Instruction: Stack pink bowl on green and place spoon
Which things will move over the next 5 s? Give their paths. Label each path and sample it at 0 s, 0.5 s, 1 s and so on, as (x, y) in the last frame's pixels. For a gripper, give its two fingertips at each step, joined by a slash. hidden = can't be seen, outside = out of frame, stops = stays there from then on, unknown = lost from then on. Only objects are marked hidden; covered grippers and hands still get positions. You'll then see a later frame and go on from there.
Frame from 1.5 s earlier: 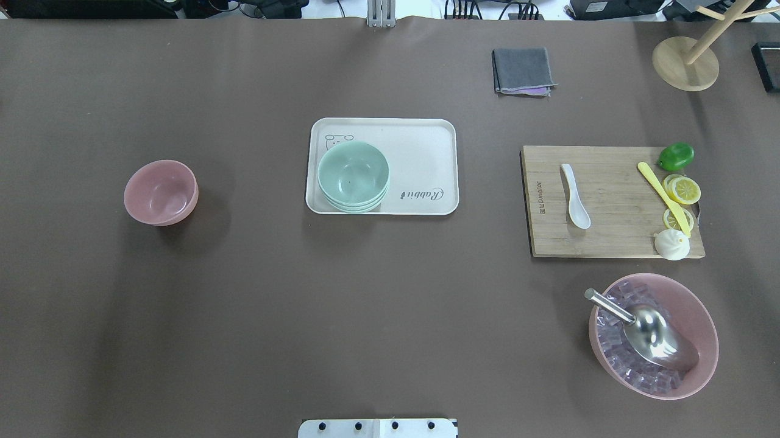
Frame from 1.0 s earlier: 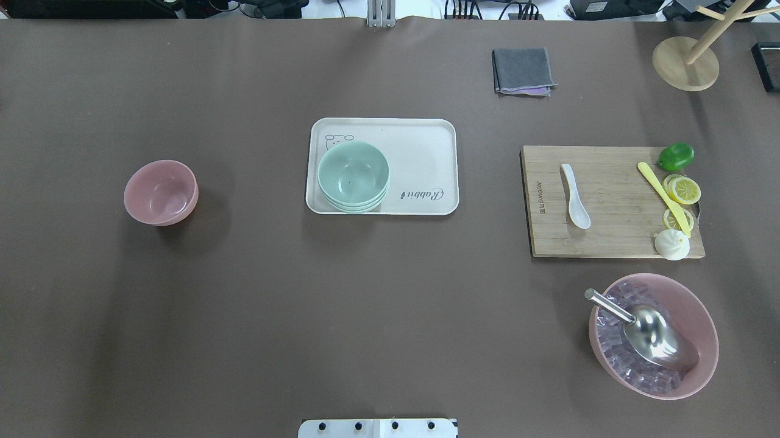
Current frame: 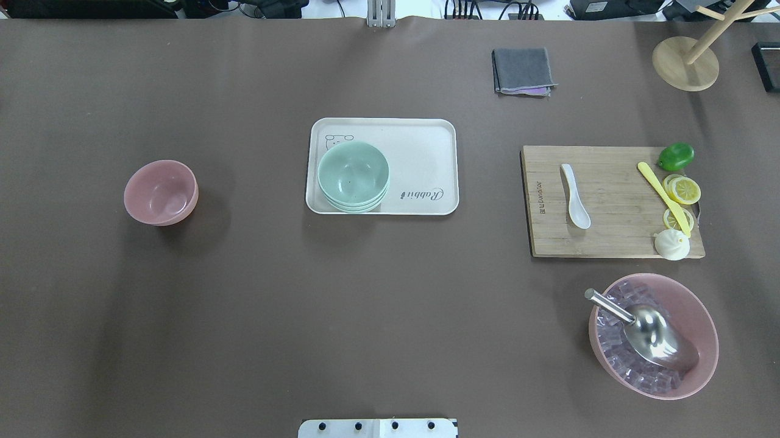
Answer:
small pink bowl: (161, 192) (161, 192) (161, 192) (161, 192) (161, 192) (161, 192) (161, 192) (161, 192) (159, 191) (152, 187) (144, 182)
robot's left gripper: outside outside outside outside outside outside outside/(26, 130) (85, 165)/(126, 160) (113, 187)/(151, 182) (130, 198)/(148, 196) (123, 196)/(125, 196)

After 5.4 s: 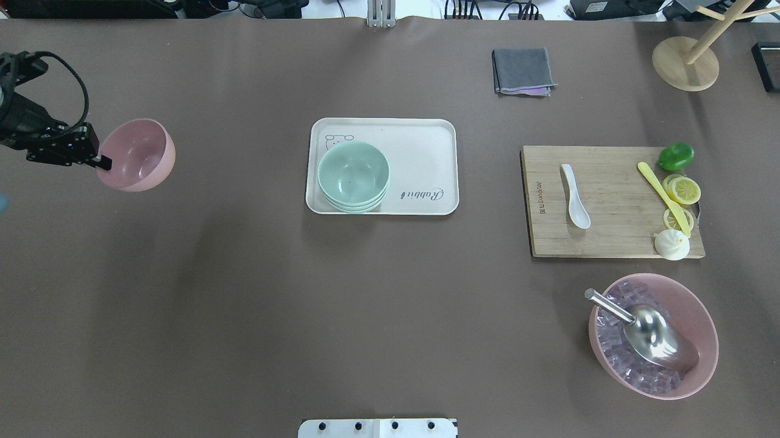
small pink bowl: (135, 155) (170, 113) (202, 94) (209, 97) (216, 100) (216, 101) (224, 98) (264, 110) (342, 153) (347, 160) (351, 166)
white soup spoon: (575, 200) (575, 200) (575, 200) (575, 200) (575, 200) (577, 200) (576, 190) (573, 170) (575, 151) (571, 150) (567, 149)
robot's left gripper: (109, 165)/(111, 165) (142, 128)/(144, 127) (173, 113)/(174, 112) (186, 117)/(187, 116) (186, 118)/(188, 117) (186, 119)/(188, 118) (186, 119)/(188, 118) (241, 126)/(242, 125) (311, 167)/(313, 166) (318, 177)/(320, 176) (318, 172)/(320, 172)
robot's right gripper: outside (684, 123)/(734, 126) (603, 153)/(647, 151) (562, 178)/(598, 173) (556, 187)/(588, 183) (562, 189)/(581, 186) (559, 181)/(566, 180) (559, 145)/(567, 144) (560, 130)/(568, 129) stops

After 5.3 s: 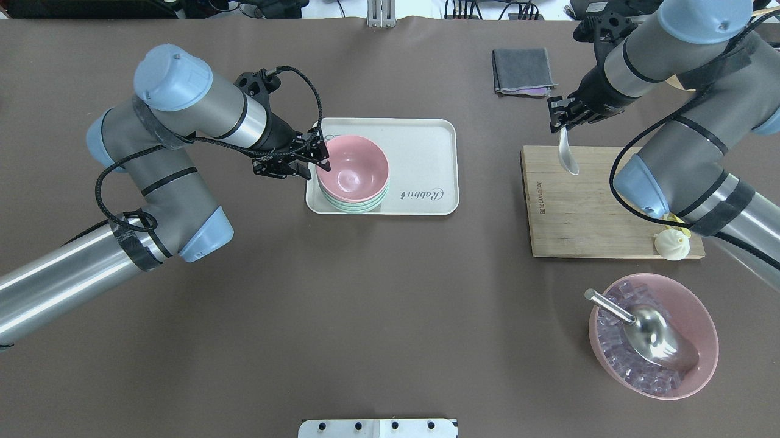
white soup spoon: (565, 148) (511, 147) (417, 161) (364, 161) stops
robot's left gripper: (310, 173)/(326, 166) (271, 145)/(309, 124) (186, 111)/(223, 90) (165, 110)/(202, 90) (163, 107)/(199, 88) (91, 77)/(130, 61) outside outside outside outside outside
robot's right gripper: (552, 127)/(559, 127) (502, 123)/(510, 124) (407, 136)/(415, 138) (363, 131)/(372, 133) (350, 128)/(380, 137) (403, 117)/(447, 125) (584, 114)/(629, 106) (777, 138)/outside outside outside outside

